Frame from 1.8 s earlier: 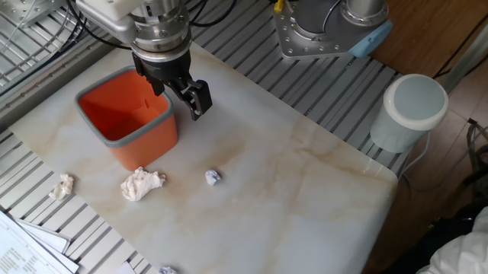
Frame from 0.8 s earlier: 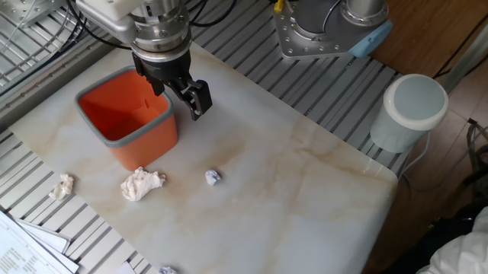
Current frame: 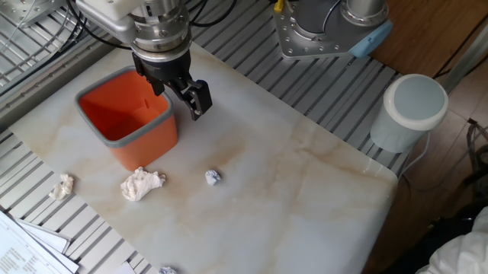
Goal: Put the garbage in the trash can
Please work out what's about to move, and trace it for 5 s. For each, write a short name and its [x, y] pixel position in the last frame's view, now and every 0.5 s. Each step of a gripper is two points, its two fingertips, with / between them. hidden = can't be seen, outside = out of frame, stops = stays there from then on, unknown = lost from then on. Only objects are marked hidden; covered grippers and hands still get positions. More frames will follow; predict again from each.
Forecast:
gripper: [196, 115]/[162, 93] [196, 115]/[162, 93] [187, 115]/[173, 107] [188, 115]/[174, 107] [189, 116]/[176, 108] [186, 122]/[173, 114] [179, 128]/[164, 120] [169, 142]/[154, 134] [163, 148]/[142, 137] [147, 154]/[122, 143] [136, 162]/[112, 151]

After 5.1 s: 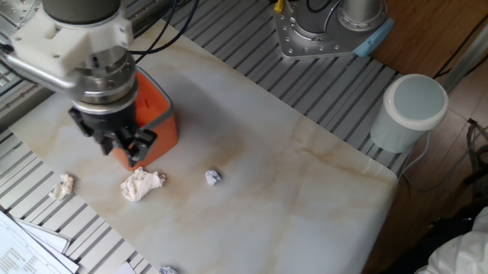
gripper: [135, 163]/[110, 152] [111, 158]/[86, 149] [103, 156]/[81, 147] [86, 163]/[63, 155] [73, 173]/[45, 164] [70, 179]/[41, 171] [73, 182]/[45, 175] [75, 190]/[48, 184] [77, 192]/[50, 187] [74, 193]/[59, 190] [68, 190]/[67, 190]

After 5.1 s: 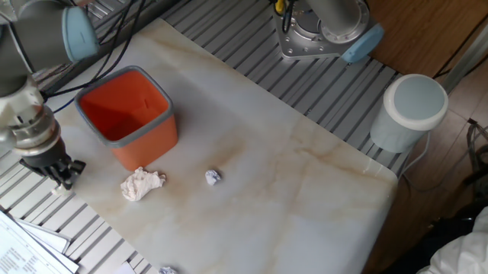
small crumpled cream tissue: [63, 186] [55, 174] [51, 155] [58, 141] [71, 127] [83, 113] [97, 124] [111, 135] stops
gripper: [68, 189]/[68, 189] [66, 172]/[65, 172] [58, 168]/[58, 168] [62, 132]/[62, 131] [73, 118]/[72, 118] [91, 114]/[90, 114] [119, 114]/[93, 104] [123, 113]/[91, 103] [101, 115]/[99, 114] [95, 124]/[94, 124] [112, 133]/[87, 125]

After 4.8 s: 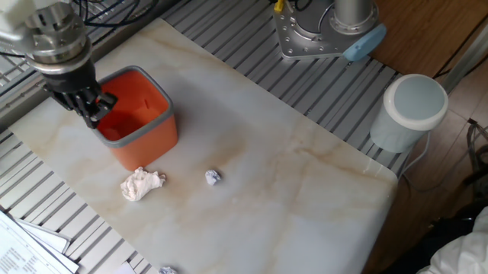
gripper: [99, 127]/[91, 125] [117, 143]/[90, 135] [117, 154]/[88, 148] [127, 158]/[97, 153] [130, 155]/[98, 154] [138, 167]/[107, 170] [142, 159]/[110, 165] [146, 172]/[112, 182] [150, 181]/[113, 192] [153, 185]/[117, 197] [158, 178]/[124, 189]

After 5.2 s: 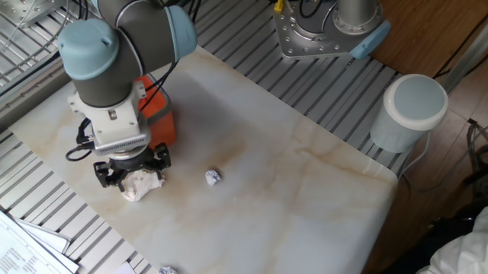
large crumpled white tissue: [142, 184] [140, 188] [140, 192] [137, 172] [135, 170] [134, 143] [125, 116] [122, 112] hidden hidden hidden
gripper: [158, 178]/[125, 189] [156, 186]/[129, 195] [144, 193]/[143, 193] [141, 173]/[141, 173] [139, 170]/[138, 170] [136, 135]/[136, 135] [126, 108]/[126, 108] [144, 108]/[101, 106] [143, 110]/[104, 111] [151, 123]/[121, 125] [153, 131]/[141, 130]

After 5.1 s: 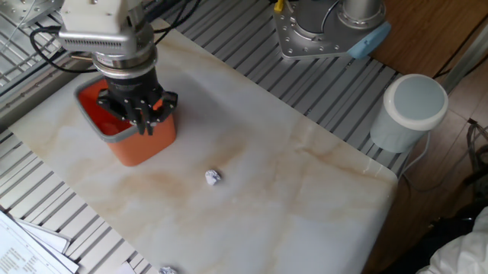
gripper: [156, 131]/[140, 131] [169, 158]/[145, 155] [178, 171]/[153, 168] [184, 202]/[154, 199] [184, 221]/[153, 216] [184, 236]/[153, 231] [185, 256]/[154, 250] [187, 272]/[157, 268] outside outside outside

